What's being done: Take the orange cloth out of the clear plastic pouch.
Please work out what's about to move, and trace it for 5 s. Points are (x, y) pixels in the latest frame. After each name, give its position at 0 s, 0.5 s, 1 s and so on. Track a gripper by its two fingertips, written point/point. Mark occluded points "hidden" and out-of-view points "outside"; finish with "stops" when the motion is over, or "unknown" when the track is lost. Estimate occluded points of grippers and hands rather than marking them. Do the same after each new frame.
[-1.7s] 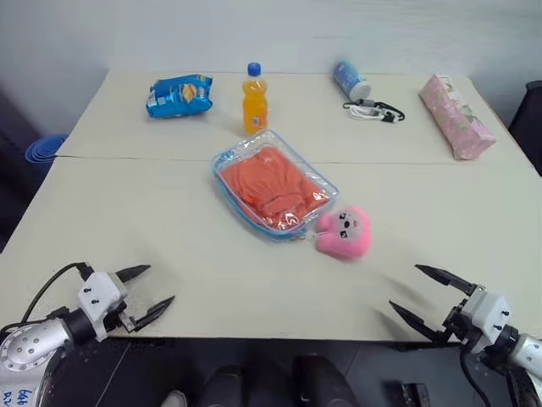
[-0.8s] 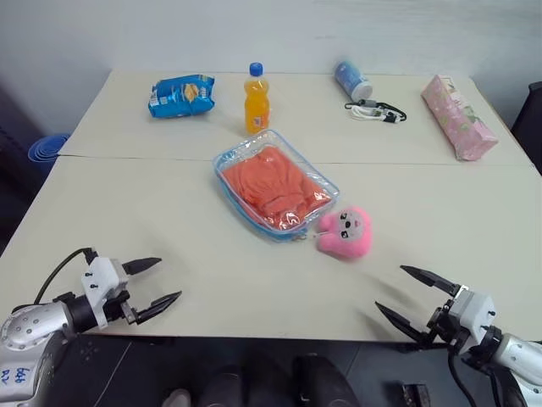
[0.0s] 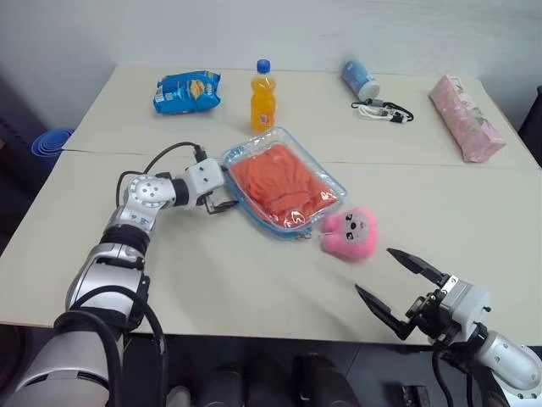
clear plastic pouch with blue trim: (284, 183) (295, 196) (306, 208) (316, 215) (318, 213) (314, 210) (313, 207) (311, 206) (309, 208) stops
orange cloth: (282, 185) (294, 197) (307, 209) (317, 216) (319, 214) (316, 210) (314, 208) (312, 208) (310, 209) stops
pink plush toy: (351, 233) (370, 238) (390, 244) (404, 247) (406, 248) (404, 251) (397, 259) (379, 272) (351, 281) (351, 292) (357, 301)
left gripper: (232, 169)/(240, 202) (264, 203)/(270, 224) (297, 237)/(300, 247) (317, 256)/(319, 259) (312, 250)/(315, 266) (279, 241)/(284, 277) (245, 235)/(249, 276) (245, 238)/(250, 279) (249, 240)/(254, 281) (247, 242)/(252, 283) (244, 244)/(249, 285)
right gripper: (387, 248)/(354, 284) (408, 258)/(374, 292) (429, 267)/(393, 300) (443, 276)/(405, 308) (442, 279)/(406, 310) (434, 260)/(402, 288) (416, 244)/(393, 265) (394, 264)/(382, 281) (363, 269)/(354, 294) (373, 256)/(366, 292) (387, 235)/(381, 277)

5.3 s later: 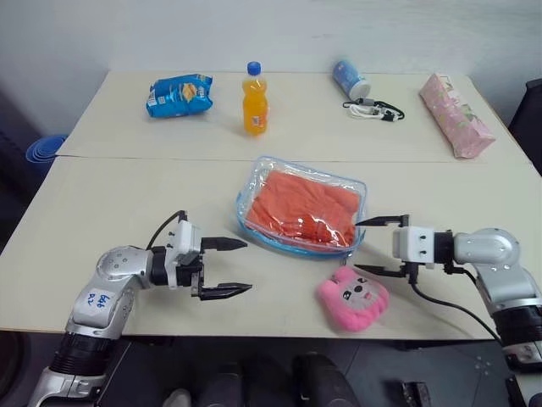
clear plastic pouch with blue trim: (302, 207) (305, 207) (309, 209) (314, 209) (318, 208) (307, 209) (314, 210) stops
orange cloth: (303, 209) (306, 209) (310, 210) (316, 211) (318, 210) (307, 211) (315, 213) stops
pink plush toy: (353, 299) (355, 298) (357, 299) (331, 284) (227, 249) (200, 236) (218, 236) stops
left gripper: (248, 245)/(252, 286) (297, 254)/(295, 302) (368, 282)/(360, 324) (332, 279)/(329, 287) (220, 239)/(229, 252) (185, 224)/(196, 237) (225, 201)/(227, 238) (285, 206)/(282, 242) (281, 220)/(281, 224) (284, 220)/(283, 229) (287, 220)/(285, 234)
right gripper: (355, 224)/(353, 265) (357, 237)/(357, 239) (359, 240)/(360, 242) (367, 242)/(368, 245) (369, 241)/(370, 243) (371, 231)/(371, 234) (398, 228)/(386, 274) (382, 257)/(362, 299) (384, 263)/(363, 304) (381, 261)/(358, 302) (377, 259)/(352, 300)

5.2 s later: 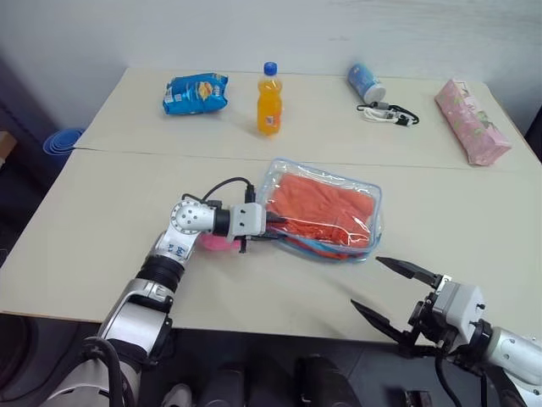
clear plastic pouch with blue trim: (319, 210) (323, 207) (328, 206) (325, 204) (321, 202) (321, 202) (321, 201) (323, 202) (334, 209) (315, 199) (293, 183)
orange cloth: (319, 215) (323, 212) (326, 210) (324, 208) (322, 206) (322, 205) (318, 203) (317, 209) (323, 249) (361, 271) (464, 187)
left gripper: (288, 220)/(286, 236) (295, 219)/(295, 223) (310, 213)/(310, 216) (309, 214)/(309, 218) (305, 217)/(305, 221) (307, 218)/(307, 221) (309, 218)/(309, 222) (309, 217)/(309, 220) (302, 207)/(302, 210) (290, 200)/(290, 202) (284, 205)/(284, 208)
right gripper: (375, 258)/(350, 299) (364, 263)/(341, 305) (332, 229)/(311, 264) (324, 218)/(304, 242) (320, 213)/(303, 231) (312, 208)/(292, 229) (300, 211)/(290, 223) (299, 223)/(296, 228) (340, 263)/(333, 273) (398, 256)/(393, 267) (486, 188)/(483, 195)

